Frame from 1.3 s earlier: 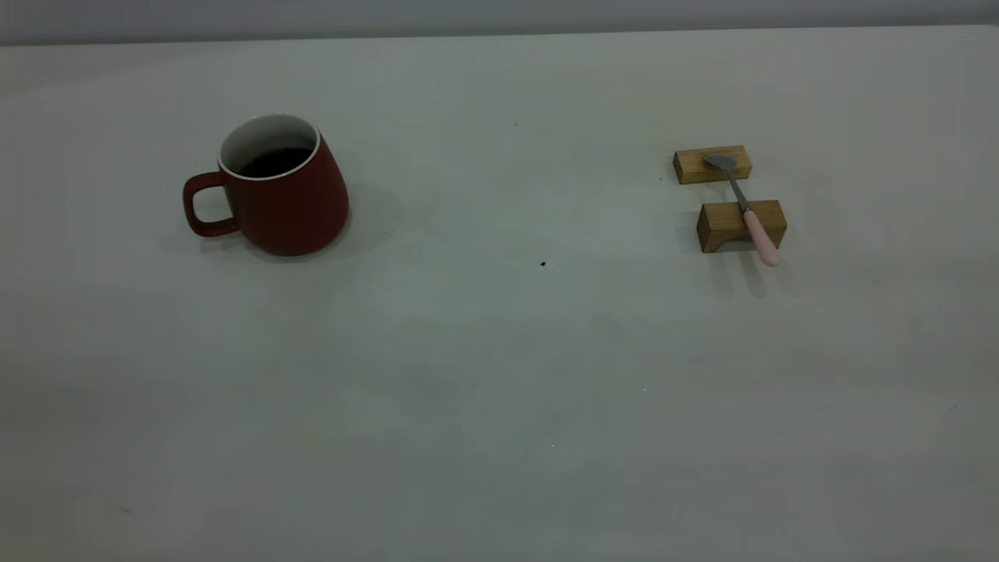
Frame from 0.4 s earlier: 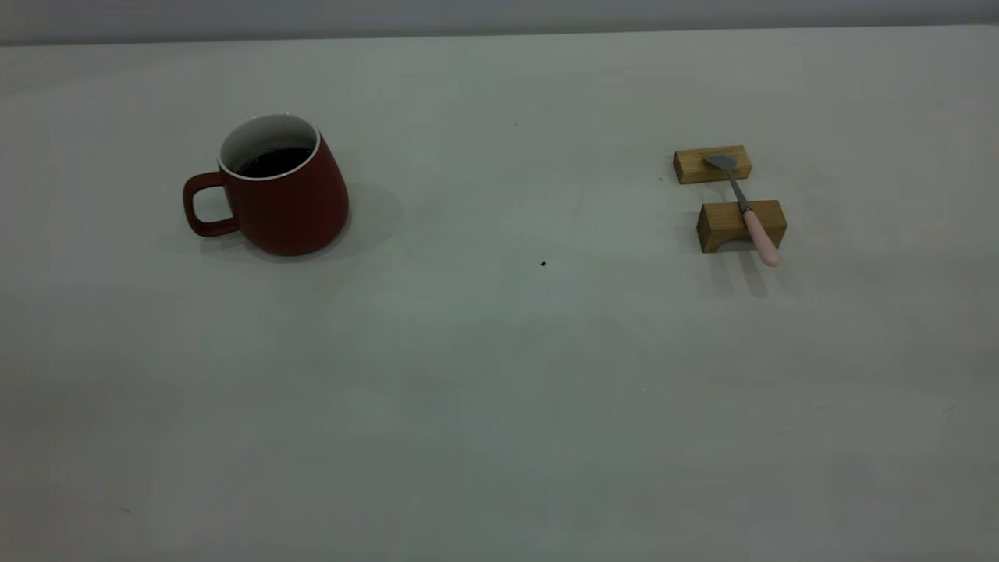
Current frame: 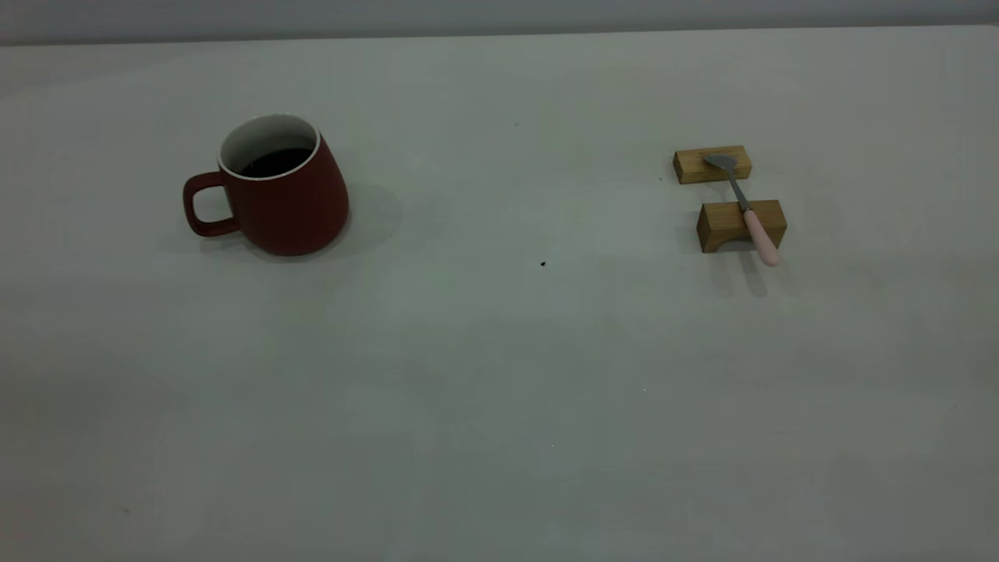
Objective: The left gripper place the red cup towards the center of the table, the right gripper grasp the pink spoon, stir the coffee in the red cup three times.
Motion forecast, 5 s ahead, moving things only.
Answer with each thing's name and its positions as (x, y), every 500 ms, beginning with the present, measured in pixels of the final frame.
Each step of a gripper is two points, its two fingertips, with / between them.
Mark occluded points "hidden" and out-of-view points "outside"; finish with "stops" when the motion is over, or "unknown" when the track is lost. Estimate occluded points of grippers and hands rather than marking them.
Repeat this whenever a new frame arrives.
red cup: (275, 186) (275, 186) (275, 186) (275, 186) (301, 191) (335, 198) (376, 211) (384, 214) (384, 214) (439, 200) (466, 195)
robot's left gripper: outside outside outside (49, 77)/(95, 100) (203, 123)/(201, 161) (293, 140)/(288, 178) (341, 143)/(339, 181) (279, 129)/(272, 162) (324, 176)/(317, 209) (389, 197)/(390, 231) (415, 196)/(419, 231)

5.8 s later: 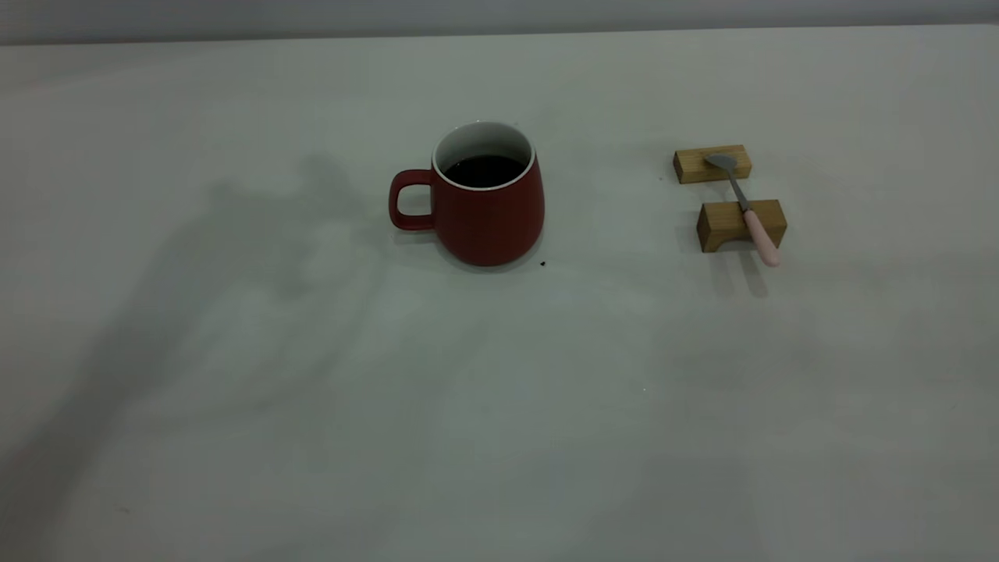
robot's right gripper: outside outside outside outside outside outside (811, 112)/(871, 120) (752, 179)/(810, 184) (744, 218)/(813, 217) (725, 251)/(791, 253) (746, 269)/(767, 269)

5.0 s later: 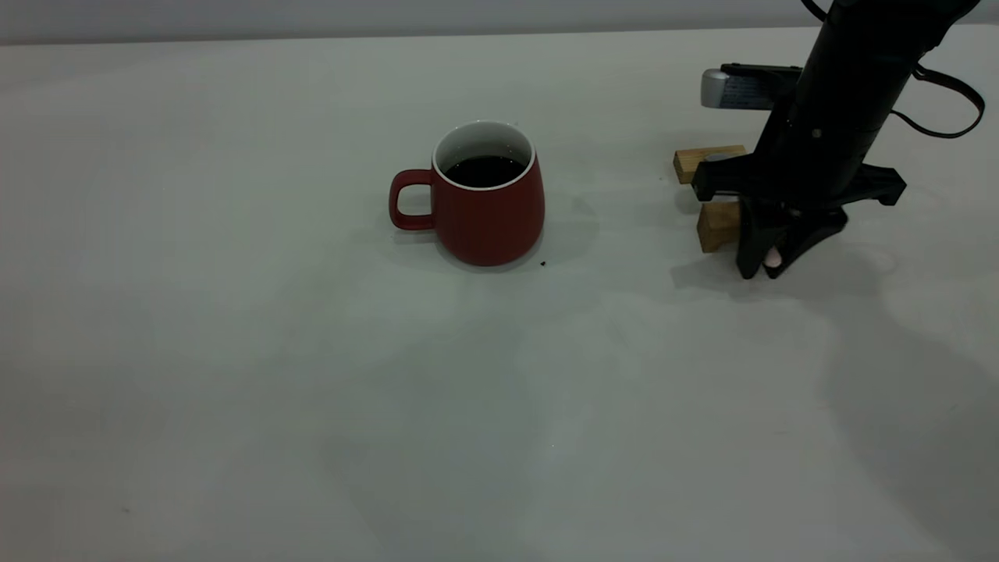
pink-handled spoon: (752, 211) (648, 81) (507, 14) (467, 45) (464, 100) (488, 130) (468, 114) (471, 119) (463, 142) (478, 134) (475, 137)
robot's right gripper: (746, 269)/(767, 269) (682, 107)/(697, 113) outside outside (416, 50)/(414, 63) (446, 81)/(445, 93) (429, 62)/(428, 74) (406, 83)/(406, 96) (446, 98)/(445, 110) (443, 69)/(442, 81) (447, 82)/(446, 101)

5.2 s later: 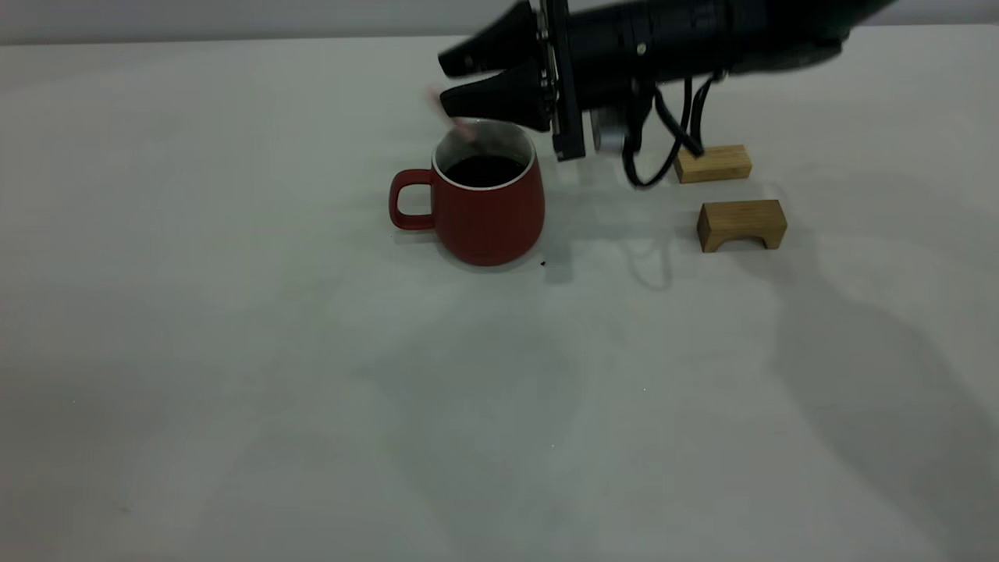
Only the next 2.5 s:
pink-handled spoon: (471, 140) (462, 182) stops
robot's right gripper: (444, 62)/(446, 103) (491, 78)/(540, 132) outside outside outside outside

